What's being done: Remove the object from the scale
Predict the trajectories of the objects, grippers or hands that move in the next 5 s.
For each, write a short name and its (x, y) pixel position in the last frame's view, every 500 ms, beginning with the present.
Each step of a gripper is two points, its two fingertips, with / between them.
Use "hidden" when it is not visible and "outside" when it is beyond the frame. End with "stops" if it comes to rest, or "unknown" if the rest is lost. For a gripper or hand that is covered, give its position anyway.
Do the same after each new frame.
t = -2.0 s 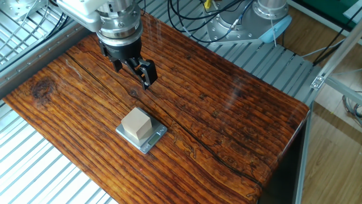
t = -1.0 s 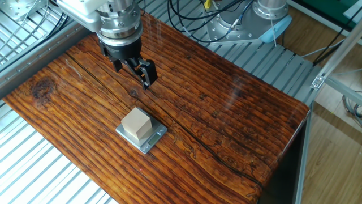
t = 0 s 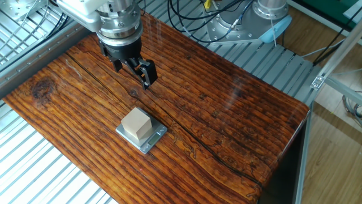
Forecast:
gripper: (145, 84)/(120, 68) (127, 75)/(126, 75) (117, 68)/(116, 68) (119, 75)/(119, 74) (123, 86)/(122, 85) (123, 90)/(123, 90) (122, 90)/(122, 90) (122, 90)/(122, 90) (125, 92)/(124, 92) (127, 93)/(126, 93) (124, 93)/(124, 93)

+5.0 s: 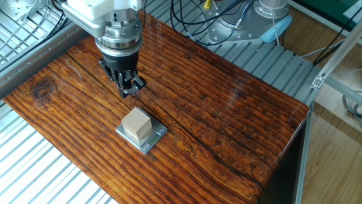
gripper: (124, 94)/(124, 93) (127, 94)/(126, 93) (131, 95)/(131, 95) (139, 96)/(139, 96) (145, 91)/(144, 90) (149, 96)/(137, 89) (147, 109)/(122, 94) (144, 111)/(119, 95) (136, 109)/(113, 93) (131, 113)/(110, 96) (132, 117)/(111, 101)

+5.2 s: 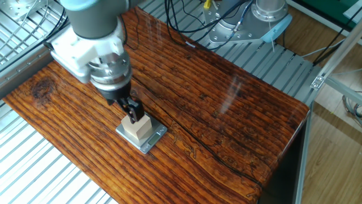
wooden cube: (136, 124) (136, 124) (136, 124) (136, 124) (136, 124) (136, 124) (136, 124) (140, 118) (145, 111) (151, 104) (158, 98)
gripper: (133, 120)/(113, 104) (144, 127)/(124, 111) (146, 125)/(126, 110) (146, 127)/(126, 112) (142, 126)/(123, 112) (144, 127)/(125, 114) (143, 128)/(128, 116) (139, 125)/(132, 119) (144, 115)/(136, 109) (155, 105)/(148, 99) (162, 98)/(155, 92)

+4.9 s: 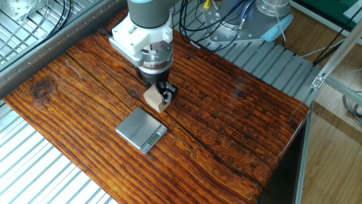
gripper: (161, 99)/(154, 93) (164, 99)/(157, 93) (166, 98)/(158, 92) (168, 100)/(158, 92) (170, 100)/(157, 91) (170, 101)/(156, 90) (173, 101)/(156, 89) (171, 100)/(155, 88) (161, 100)/(149, 92) (136, 95)/(136, 95) (126, 99)/(125, 99)

